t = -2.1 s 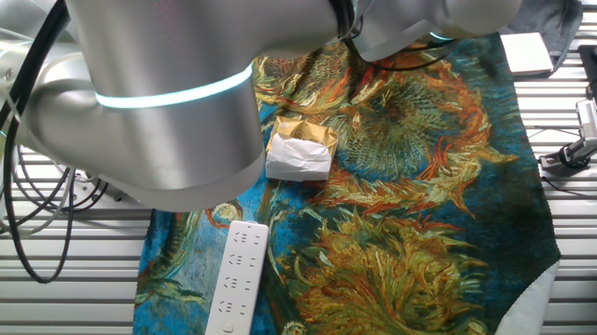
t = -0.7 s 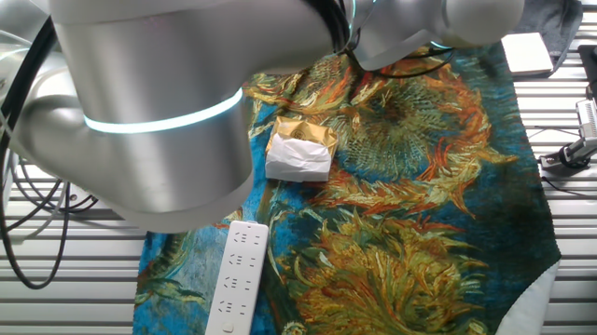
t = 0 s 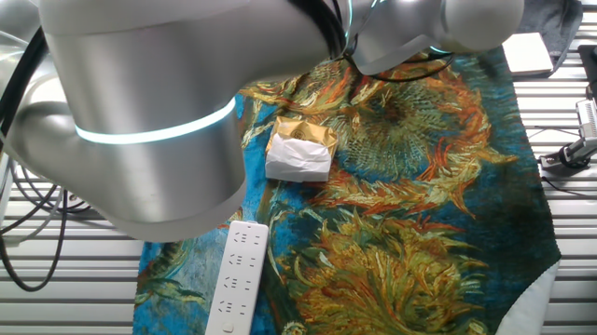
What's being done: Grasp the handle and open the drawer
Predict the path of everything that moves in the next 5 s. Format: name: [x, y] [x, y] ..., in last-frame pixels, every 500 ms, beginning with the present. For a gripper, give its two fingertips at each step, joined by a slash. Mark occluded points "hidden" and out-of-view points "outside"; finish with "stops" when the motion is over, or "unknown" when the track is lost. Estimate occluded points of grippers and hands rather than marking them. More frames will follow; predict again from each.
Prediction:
gripper: [389, 31]/[398, 31] [389, 33]/[398, 32] [389, 35]/[398, 34] [389, 38]/[398, 37] [389, 40]/[398, 39] [388, 42]/[398, 41] [388, 43]/[398, 42] [388, 44]/[398, 43] stops

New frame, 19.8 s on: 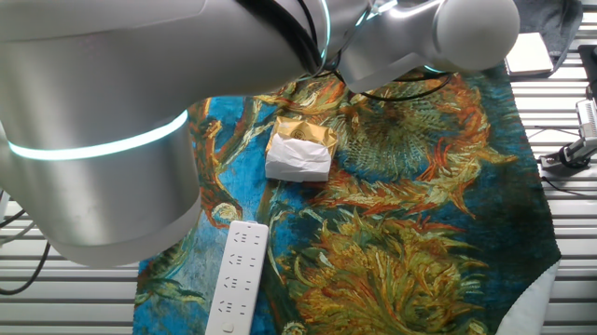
gripper: [389, 49]/[398, 49] [389, 49]/[398, 49] [389, 50]/[398, 49] [388, 50]/[398, 49] [389, 52]/[399, 51] [389, 54]/[399, 53] [389, 57]/[399, 56] [390, 60]/[399, 59] [389, 64]/[399, 62] [390, 68]/[400, 66] [390, 70]/[400, 69]

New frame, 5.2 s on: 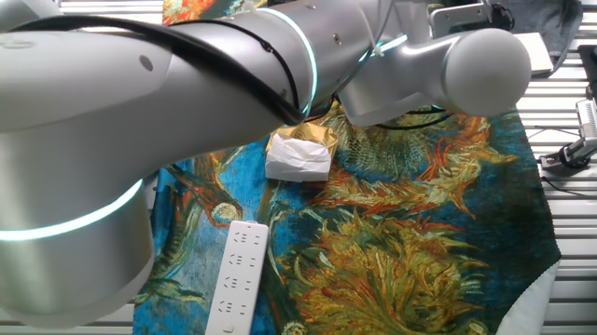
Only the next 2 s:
gripper: [390, 72]/[400, 71] [390, 74]/[400, 72] [388, 74]/[402, 71] [377, 85]/[413, 78] [378, 108]/[412, 102]

